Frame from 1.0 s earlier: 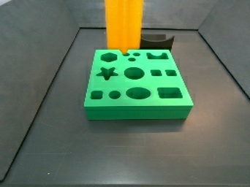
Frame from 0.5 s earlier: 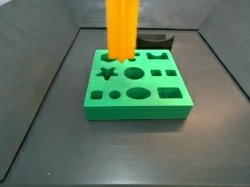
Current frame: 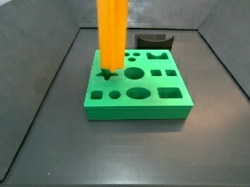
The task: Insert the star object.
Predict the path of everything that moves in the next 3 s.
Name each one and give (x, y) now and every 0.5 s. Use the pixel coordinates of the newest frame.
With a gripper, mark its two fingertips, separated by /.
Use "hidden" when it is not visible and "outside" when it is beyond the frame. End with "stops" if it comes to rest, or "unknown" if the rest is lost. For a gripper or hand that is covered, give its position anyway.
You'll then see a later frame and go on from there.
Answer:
orange star peg: (112, 30) (109, 43) (108, 48) (108, 52) (107, 57) (105, 60) (103, 62)
green shape-sorting block: (136, 81) (136, 81) (136, 81) (135, 81) (134, 80) (133, 81) (131, 82)
robot gripper: outside (98, 11)/(119, 11) (98, 16)/(118, 16) (99, 21)/(117, 22) (99, 27)/(117, 28) (96, 30)/(115, 31) (94, 34)/(112, 34)

